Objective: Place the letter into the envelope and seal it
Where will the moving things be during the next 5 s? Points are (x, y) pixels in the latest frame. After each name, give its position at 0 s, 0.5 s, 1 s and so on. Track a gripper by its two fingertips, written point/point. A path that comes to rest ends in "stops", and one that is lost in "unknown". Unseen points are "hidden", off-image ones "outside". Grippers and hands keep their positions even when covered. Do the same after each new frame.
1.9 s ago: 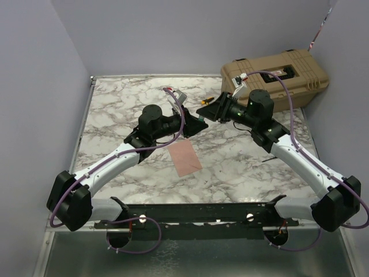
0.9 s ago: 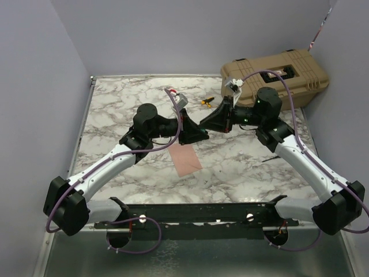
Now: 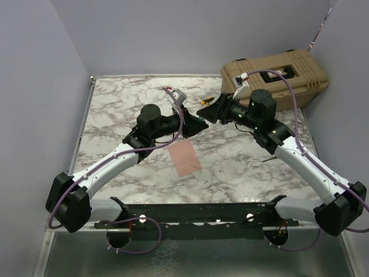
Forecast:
green and white glue stick: (202, 122) hidden hidden (204, 129) (202, 124) (202, 126) (204, 133) (205, 134) hidden (205, 135) (204, 133)
small white glue cap: (202, 117) hidden hidden (204, 123) (202, 118) hidden hidden hidden hidden hidden (205, 128)
robot's left gripper: (207, 123)/(208, 124) (206, 122)/(207, 123) (210, 135)/(210, 137) (210, 136)/(210, 138) (207, 124)/(208, 125) (206, 124)/(207, 125) (209, 135)/(209, 136) (210, 130)/(211, 132) (208, 123)/(209, 124) (209, 136)/(209, 138) (208, 135)/(209, 137)
robot's right gripper: (197, 112)/(205, 111) (197, 114)/(199, 114) (200, 127)/(200, 127) (197, 125)/(201, 116) (198, 114)/(200, 113) (198, 115)/(198, 115) (198, 126)/(198, 126) (196, 119)/(202, 112) (199, 113)/(200, 113) (198, 128)/(198, 127) (201, 120)/(208, 112)

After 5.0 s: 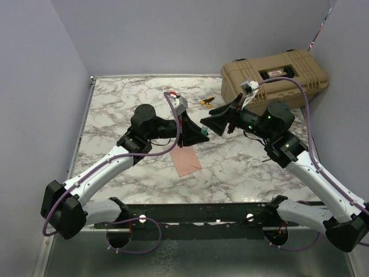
green and white glue stick: (204, 133) (199, 123) (196, 117) (194, 118) (194, 126) (194, 136) (194, 143) (191, 142) (180, 133) stops
robot's left gripper: (208, 135)/(209, 136) (201, 117)/(202, 117) (200, 118)/(201, 117) (199, 121)/(200, 121) (190, 123)/(199, 120) (195, 133)/(197, 132) (193, 140)/(194, 140) (193, 140)/(193, 140) (179, 131)/(181, 131) stops
robot's right gripper: (202, 119)/(209, 112) (204, 128)/(211, 124) (197, 126)/(206, 123) (194, 127)/(196, 126) (196, 130)/(196, 130) (197, 140)/(197, 140) (197, 145)/(197, 145) (196, 150)/(198, 141) (220, 132)/(235, 131) (242, 150)/(253, 154) (240, 151)/(249, 154)

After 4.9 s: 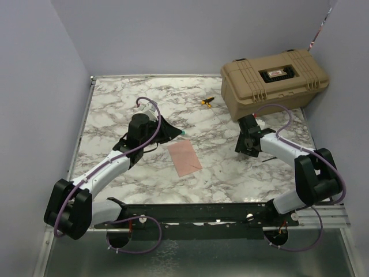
small white glue cap: hidden hidden hidden hidden hidden (238, 159) (237, 170) (237, 179) stops
robot's right gripper: (240, 151)/(249, 154) (241, 148)/(249, 150) (255, 139)/(263, 143) (257, 142)/(264, 145) (260, 143)/(262, 144) (242, 148)/(244, 149) (235, 169)/(237, 171) (236, 179)/(237, 180) (236, 178)/(239, 182) (236, 171)/(244, 178) (238, 165)/(248, 169)

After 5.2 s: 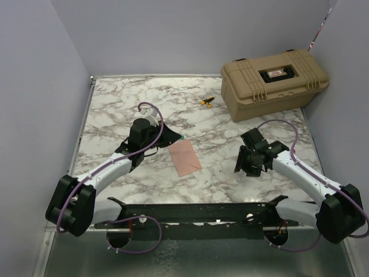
green and white glue stick: (178, 136) (178, 136) (178, 136) (179, 136) (186, 127) (193, 121) stops
small white glue cap: (238, 178) (238, 178) (239, 179) hidden hidden (204, 119) (205, 121) (204, 121) (204, 120) (205, 120) (207, 118)
robot's left gripper: (179, 136)/(180, 136) (179, 136)/(180, 135) (179, 136)/(180, 135) (180, 136)/(181, 135) (190, 119)/(191, 119) (192, 119)/(193, 119) (193, 118)/(193, 118) (193, 118)/(194, 118) (193, 116)/(194, 116) (193, 117)/(194, 118) (194, 120)/(194, 120)
robot's right gripper: (236, 170)/(247, 174) (235, 176)/(243, 179) (236, 178)/(241, 179) (232, 165)/(233, 165) (209, 125)/(209, 125) (206, 119)/(206, 119) (206, 122)/(206, 122) (205, 121)/(206, 121) (205, 119)/(205, 119) (207, 119)/(207, 119) (209, 117)/(209, 117)

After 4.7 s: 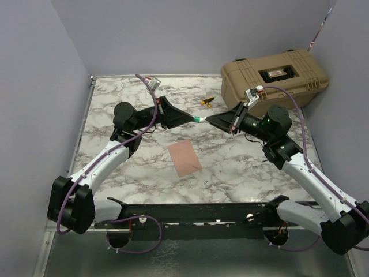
green and white glue stick: (194, 119) (194, 121) (194, 122) (194, 121) (194, 120) (193, 119) (193, 117) (193, 115) (194, 113) (195, 108) (195, 109)
small white glue cap: (206, 119) (207, 118) (206, 121) (205, 123) (206, 122) (205, 121) (203, 119) (203, 117) (203, 114) (203, 109) (203, 109)
robot's left gripper: (193, 117)/(194, 118) (194, 120)/(194, 120) (193, 119)/(193, 119) (193, 119)/(193, 119) (193, 117)/(193, 117) (193, 117)/(193, 117) (192, 116)/(192, 116) (192, 112)/(192, 112) (194, 113)/(194, 113) (196, 108)/(195, 108) (194, 105)/(194, 105)
robot's right gripper: (208, 118)/(208, 118) (209, 117)/(209, 117) (208, 122)/(208, 122) (206, 124)/(206, 124) (208, 123)/(208, 123) (206, 123)/(206, 123) (205, 119)/(205, 119) (204, 116)/(204, 116) (203, 115)/(203, 115) (202, 112)/(202, 112) (200, 106)/(200, 106)

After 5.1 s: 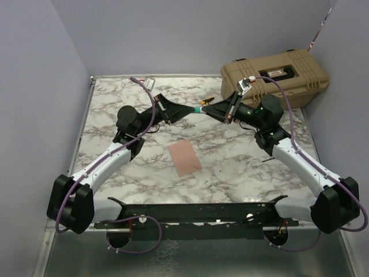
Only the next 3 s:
green and white glue stick: (195, 110) (201, 133) (212, 149) (213, 147) (212, 147) stops
small white glue cap: (203, 110) (209, 133) (219, 150) stops
robot's left gripper: (194, 109)/(195, 109) (188, 132)/(199, 130) (167, 138)/(183, 134) (160, 135)/(177, 130) (143, 134)/(163, 129) (111, 120)/(134, 112) unknown
robot's right gripper: (202, 111)/(202, 111) (210, 133)/(210, 133) (220, 149)/(220, 150) (220, 143)/(224, 151) (236, 125)/(248, 138) (265, 118)/(285, 130) unknown

